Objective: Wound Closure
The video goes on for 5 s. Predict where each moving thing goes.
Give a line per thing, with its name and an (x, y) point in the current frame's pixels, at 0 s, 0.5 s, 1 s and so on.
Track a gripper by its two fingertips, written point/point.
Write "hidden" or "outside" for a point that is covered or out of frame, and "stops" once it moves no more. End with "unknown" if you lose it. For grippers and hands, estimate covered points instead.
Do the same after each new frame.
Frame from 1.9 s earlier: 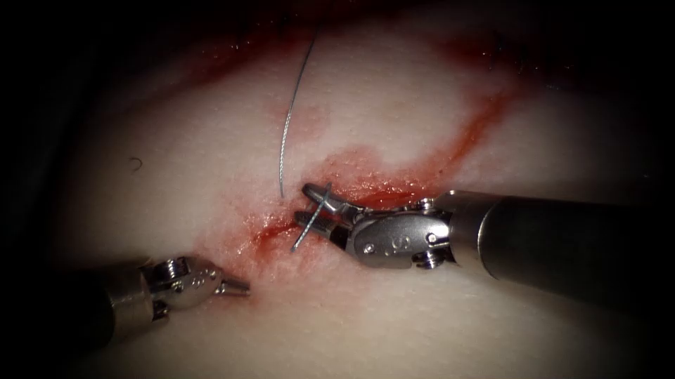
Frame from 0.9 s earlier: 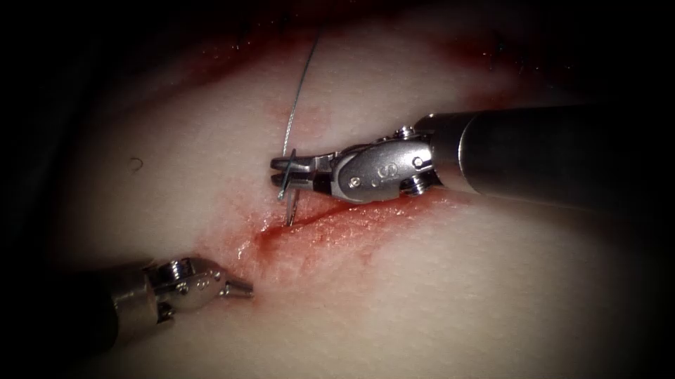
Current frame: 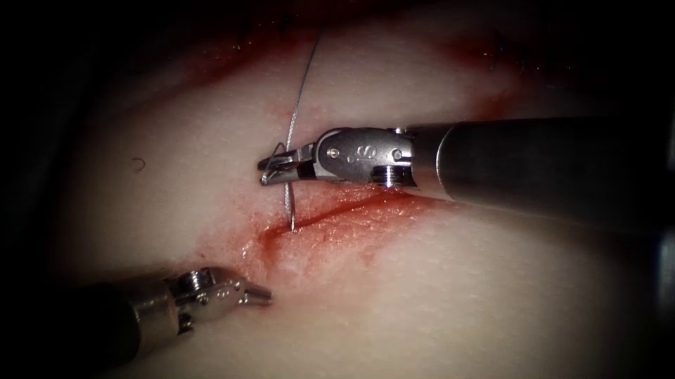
curved suture needle: (285, 201) (282, 198) (278, 206) (272, 232) (278, 252) (297, 241) (306, 236) (308, 235) (308, 233) (307, 229) (305, 226)
blue-grey suture thread: (291, 135) (290, 135) (289, 136) (287, 138) (296, 136) (323, 135) (333, 135) stops
left gripper: (271, 295)/(269, 302) (282, 296)/(281, 303) (277, 296)/(276, 305) (260, 295)/(259, 303) (248, 287)/(247, 295) (259, 274)/(258, 284) (268, 267)/(265, 283) (276, 266)/(269, 290) (287, 260)/(275, 296) (300, 249)/(283, 297) (299, 252)/(287, 284)
right gripper: (258, 165)/(262, 180) (255, 158)/(256, 171) (254, 163)/(253, 176) (251, 190)/(249, 200) (271, 212)/(271, 227) (324, 201)/(330, 229) (353, 197)/(363, 233) (366, 198)/(379, 240) (375, 199)/(390, 247) (370, 204)/(385, 251) (369, 205)/(384, 251)

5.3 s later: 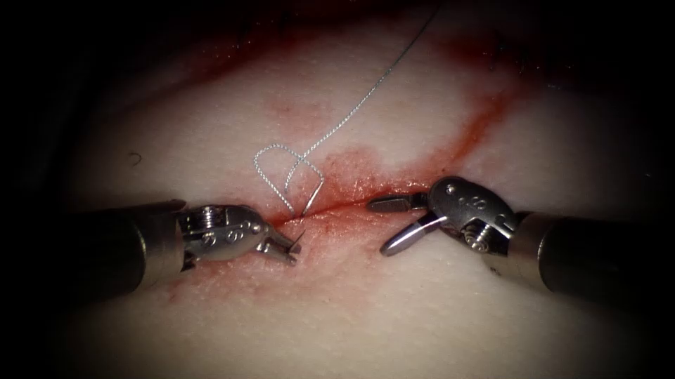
curved suture needle: (303, 223) (296, 257) (289, 291) (271, 315) (234, 282) (195, 288) (163, 282) (160, 236) (133, 219) (88, 193) (90, 189)
blue-grey suture thread: (324, 136) (306, 145) (288, 154) (289, 144) (290, 147) (282, 155) (275, 160) (266, 170) (255, 211) (235, 183) (227, 181)
left gripper: (299, 248)/(294, 261) (301, 281)/(296, 295) (302, 313)/(298, 328) (276, 355)/(272, 372) (247, 337)/(247, 361) (208, 346)/(208, 370) (177, 340)/(177, 364) (176, 286)/(176, 309) (145, 259)/(145, 280) (93, 226)/(93, 247) (99, 222)/(98, 241)
right gripper: (367, 205)/(382, 252) (366, 214)/(377, 251) (365, 222)/(371, 249) (351, 236)/(362, 266) (326, 220)/(335, 270) (295, 222)/(301, 267) (273, 229)/(277, 264) (277, 271)/(277, 282) (244, 344)/(248, 364) (258, 265)/(272, 325) (264, 224)/(274, 276)

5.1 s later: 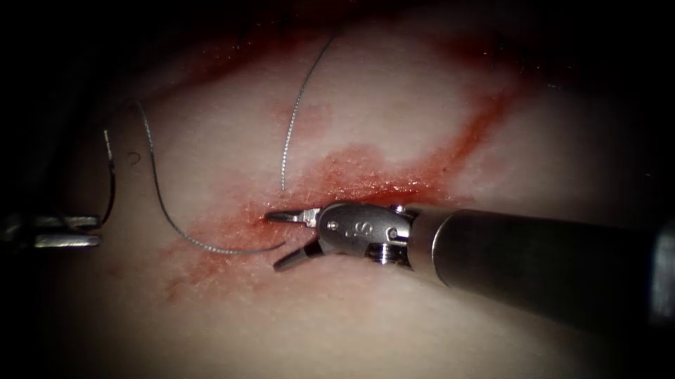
curved suture needle: (91, 188) (105, 189) (119, 189) (102, 174) (97, 168) (105, 171) (116, 175) (120, 176) (121, 175) (122, 176) (128, 177)
blue-grey suture thread: (226, 181) (232, 201) (239, 221) (221, 208) (214, 203) (218, 208) (208, 235) (198, 242) (194, 238) (192, 236) (199, 248)
left gripper: (100, 221)/(99, 240) (116, 222)/(115, 241) (131, 223)/(132, 241) (116, 204)/(117, 219) (111, 195)/(114, 210) (120, 198)/(123, 214) (131, 203)/(134, 219) (135, 202)/(138, 218) (136, 202)/(140, 218) (137, 203)/(141, 219) (144, 206)/(146, 222)
right gripper: (266, 216)/(274, 266) (255, 284)/(261, 316) (245, 352)/(247, 366) (266, 285)/(277, 328) (275, 263)/(286, 306) (270, 292)/(274, 308) (248, 363)/(251, 365) (269, 281)/(285, 330) (268, 244)/(273, 264) (275, 269)/(277, 279) (263, 358)/(266, 360)

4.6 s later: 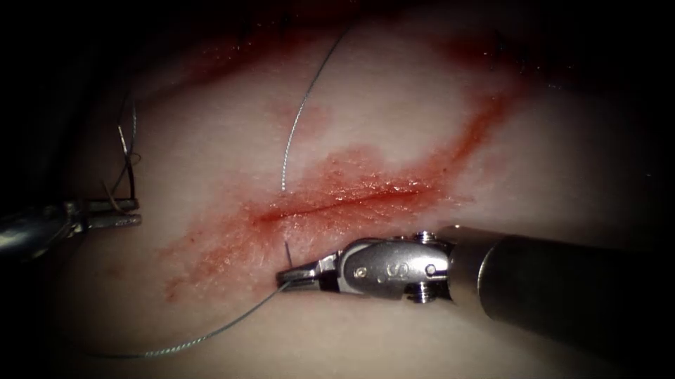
curved suture needle: (122, 176) (130, 178) (130, 178) (131, 179) stops
blue-grey suture thread: (192, 236) (200, 251) (200, 251) (200, 251) (202, 248) (205, 246) (205, 246) (205, 246) (197, 245) (199, 247) (194, 244)
left gripper: (137, 203)/(141, 219) (146, 206)/(148, 222) (146, 206)/(148, 222) (147, 206)/(149, 222) (147, 207)/(149, 223) (147, 207)/(150, 223) (149, 208)/(152, 223) stops
right gripper: (277, 276)/(280, 286) (259, 378)/(263, 378) (270, 284)/(293, 346) (271, 236)/(289, 288) (270, 307)/(281, 334) (269, 378)/(272, 378) (272, 310)/(285, 337) (274, 241)/(297, 295) (273, 258)/(276, 267) (270, 328)/(274, 337) (252, 362)/(262, 377)

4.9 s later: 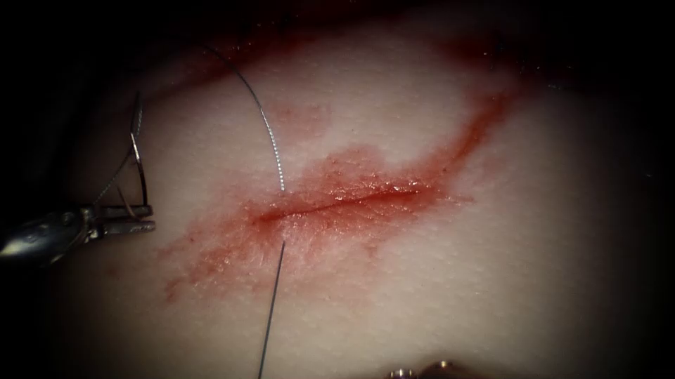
blue-grey suture thread: (194, 244) (194, 244) (194, 244) (194, 245) (205, 248) (213, 246) (216, 246) (213, 246) (207, 258) (205, 270) (211, 272)
right gripper: (253, 378)/(256, 378) (249, 296)/(278, 356) (255, 243)/(274, 286) (267, 276)/(271, 285) (267, 362)/(271, 363) (232, 378)/(266, 378) (266, 252)/(293, 303) (271, 249)/(275, 260) (261, 314)/(267, 320) (269, 350)/(285, 374) (294, 250)/(314, 311)

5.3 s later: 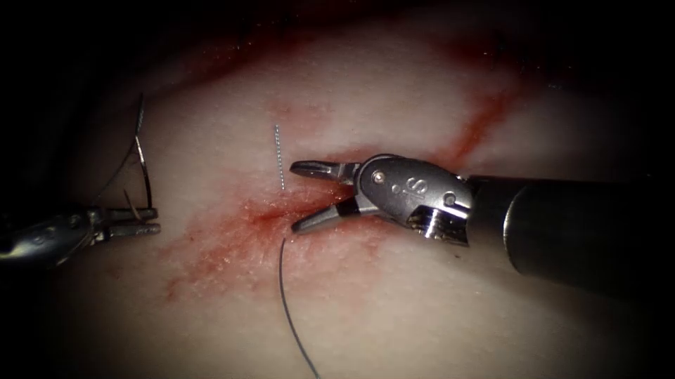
curved suture needle: (140, 184) (140, 184) (140, 184) (140, 183) (139, 176) (157, 160) (172, 162) (184, 168) (197, 174) stops
blue-grey suture thread: (212, 272) (212, 272) (212, 272) (211, 270) (209, 265) (205, 260) (205, 256) (207, 252) (209, 247) (208, 247) (200, 244)
left gripper: (157, 213)/(159, 228) (157, 214)/(159, 228) (157, 214)/(159, 228) (157, 213)/(159, 228) (155, 204)/(158, 220) (180, 184)/(183, 198) (223, 211)/(227, 242) (270, 251)/(273, 304) (316, 291)/(319, 366) (364, 332)/(360, 376) (336, 309)/(336, 327)
right gripper: (291, 167)/(292, 228) (289, 139)/(274, 178) (271, 146)/(263, 164) (260, 139)/(256, 151) (253, 125)/(251, 135) (266, 108)/(259, 146) (315, 124)/(312, 174) (372, 150)/(374, 204) (429, 175)/(437, 235) (423, 179)/(432, 238) (381, 205)/(396, 267)

